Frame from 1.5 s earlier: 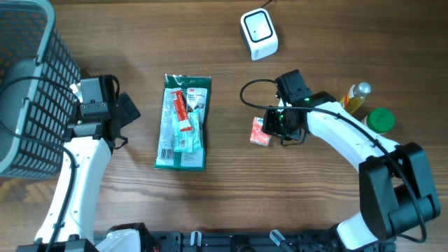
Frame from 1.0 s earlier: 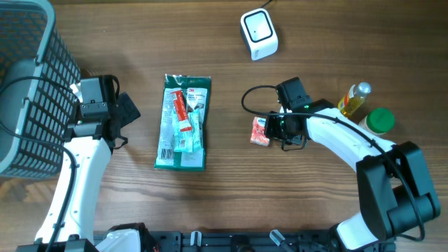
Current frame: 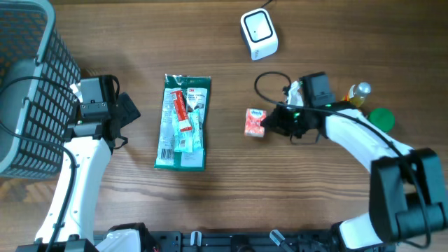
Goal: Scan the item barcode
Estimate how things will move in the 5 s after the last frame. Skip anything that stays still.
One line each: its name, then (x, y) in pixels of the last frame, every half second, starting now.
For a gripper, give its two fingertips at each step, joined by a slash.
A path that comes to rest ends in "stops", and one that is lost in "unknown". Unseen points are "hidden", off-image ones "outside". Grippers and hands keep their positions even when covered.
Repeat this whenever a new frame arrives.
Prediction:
small pink tissue pack: (255, 122) (265, 118) (275, 114) (278, 116) (276, 122) hidden hidden hidden hidden hidden hidden
robot's right gripper: (262, 124)/(262, 124) (273, 103)/(273, 103) (287, 107)/(287, 107) (292, 111)/(292, 111) (282, 114)/(282, 114) (280, 132)/(281, 132) (286, 61)/(286, 61) (259, 34)/(259, 34) (263, 29)/(264, 28) stops

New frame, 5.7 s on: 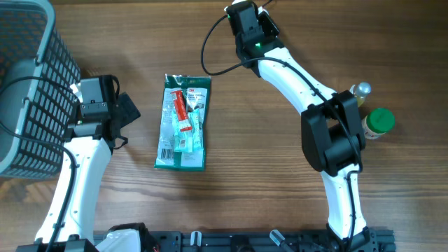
small pink tissue pack: hidden hidden hidden hidden hidden (282, 87) (282, 88) hidden (304, 120) (314, 120) (327, 119)
robot's right gripper: (263, 23)/(263, 22) (262, 24)/(263, 23) (263, 25)/(263, 25) (268, 21)/(269, 20) (258, 26)/(263, 21) (289, 62)/(322, 61) (274, 93)/(290, 91) (303, 139)/(317, 137) (282, 106)/(315, 105) (296, 126)/(296, 126) (299, 126)/(301, 126)

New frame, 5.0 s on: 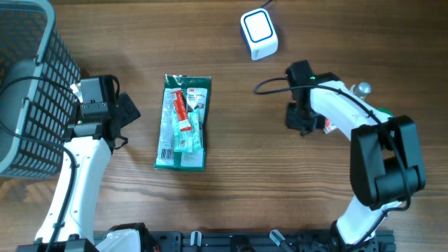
red stick sachet: (181, 110) (181, 110) (181, 110) (181, 110) (180, 110) (180, 109) (191, 110) (216, 118) (244, 128) (250, 130) (250, 132)
robot's right gripper: (299, 126)/(301, 126) (188, 117)/(199, 114) (183, 119)/(194, 120) (183, 124)/(190, 126) (182, 123)/(188, 125) (185, 124)/(185, 124) (199, 122)/(199, 122) (230, 123)/(230, 123) (242, 84)/(242, 84) (256, 119)/(268, 108) (268, 129)/(279, 123)

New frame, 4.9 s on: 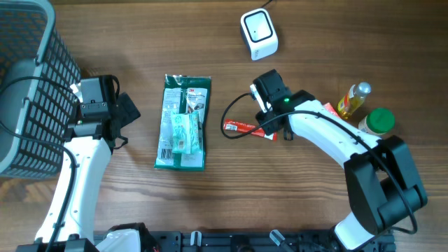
red stick sachet: (250, 130) (252, 137) (251, 139) (251, 139) (250, 139) (250, 138) (253, 136) (261, 134) (264, 135) stops
robot's right gripper: (268, 121)/(278, 114) (260, 151)/(272, 145) (255, 153)/(266, 150) (252, 155)/(259, 153) (253, 162)/(263, 160) (249, 157)/(258, 156) (267, 152)/(267, 152) (261, 152)/(272, 151) (274, 155)/(288, 152) (267, 153)/(280, 151) (270, 152)/(282, 151)

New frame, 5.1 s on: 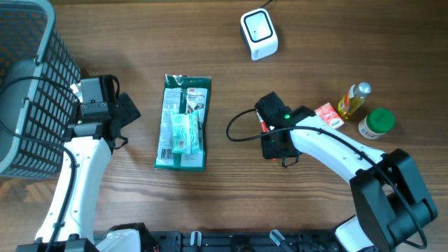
red stick sachet: (267, 135) (268, 135) (269, 134) (268, 133) hidden (264, 20) (273, 30) (275, 34) (269, 39) hidden (309, 134)
robot's right gripper: (270, 152)/(283, 151) (270, 153)/(282, 152) (273, 149)/(274, 149) (273, 128)/(274, 128) (284, 57)/(285, 56) (287, 39)/(287, 38) (285, 43)/(285, 43) (286, 46)/(286, 45) (277, 50)/(277, 50) (293, 83)/(294, 83) (299, 150)/(319, 149)

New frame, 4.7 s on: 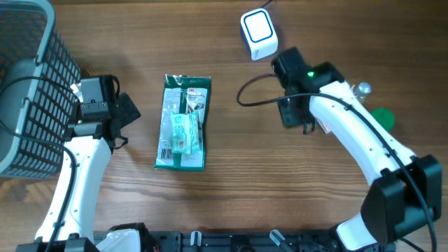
red stick sachet: hidden (309, 134) (311, 134) hidden (322, 130) stops
light teal wipes packet: (185, 133) (185, 133) (185, 133) (185, 133) (185, 133) (184, 133) (184, 133) (191, 126) (213, 129) (223, 130) (223, 130)
robot's left gripper: (93, 125)/(125, 107) (93, 125)/(125, 107) (93, 125)/(125, 107) (93, 125)/(125, 107) (93, 125)/(125, 107) (93, 125)/(125, 107) (93, 125)/(125, 107) (93, 125)/(125, 107) (93, 125)/(125, 107) (92, 120)/(124, 102) (156, 119)/(160, 116)
robot's right gripper: (300, 118)/(301, 118) (294, 142)/(314, 142) (287, 127)/(298, 128) (304, 125)/(318, 131) (227, 106)/(243, 107) (182, 136)/(198, 132) (183, 134)/(198, 131) (191, 127)/(192, 127) (235, 130)/(236, 131) (238, 116)/(256, 119) (230, 110)/(235, 110)

